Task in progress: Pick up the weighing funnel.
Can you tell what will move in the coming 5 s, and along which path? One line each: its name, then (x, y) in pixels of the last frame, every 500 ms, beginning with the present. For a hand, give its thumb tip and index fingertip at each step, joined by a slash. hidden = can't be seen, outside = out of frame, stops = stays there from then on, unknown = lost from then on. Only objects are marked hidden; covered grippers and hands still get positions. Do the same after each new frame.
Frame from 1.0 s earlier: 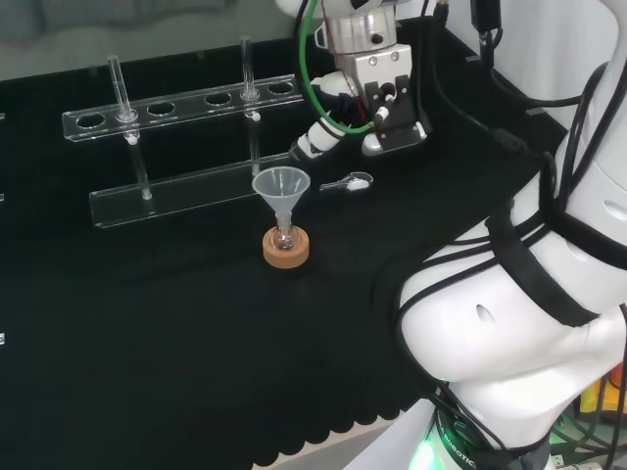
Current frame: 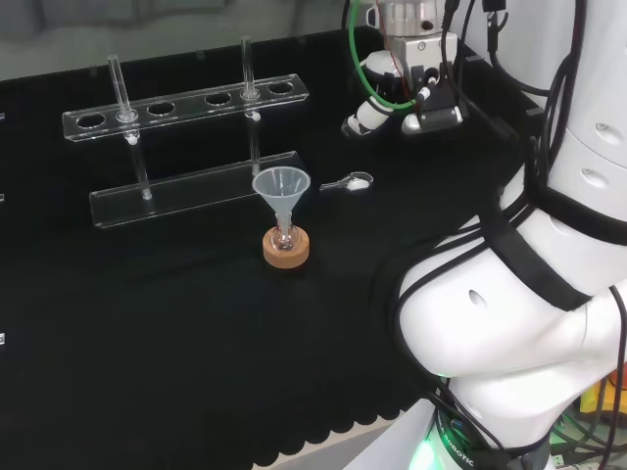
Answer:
white robot hand: (347, 130)/(362, 92) (351, 137)/(362, 101) (355, 159)/(363, 123) (356, 171)/(362, 137) (354, 181)/(360, 149) (356, 187)/(358, 159) (358, 190)/(358, 164) (357, 191)/(357, 166) (357, 191)/(357, 167) stops

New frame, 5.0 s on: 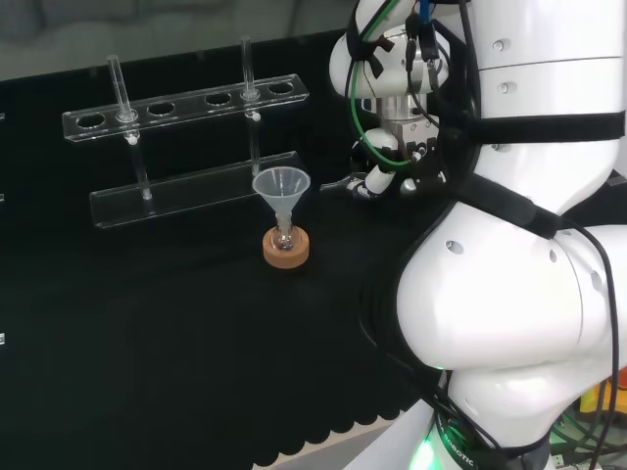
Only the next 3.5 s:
glass weighing funnel with white powder: (350, 182) (349, 182) (347, 179) (351, 169) (358, 156) (361, 151) stops
white robot hand: (357, 192)/(358, 171) (356, 192)/(357, 173) (354, 190)/(356, 171) (357, 179)/(359, 162) (365, 165)/(367, 147) (368, 162)/(370, 143) (371, 161)/(372, 141) (373, 160)/(374, 139)

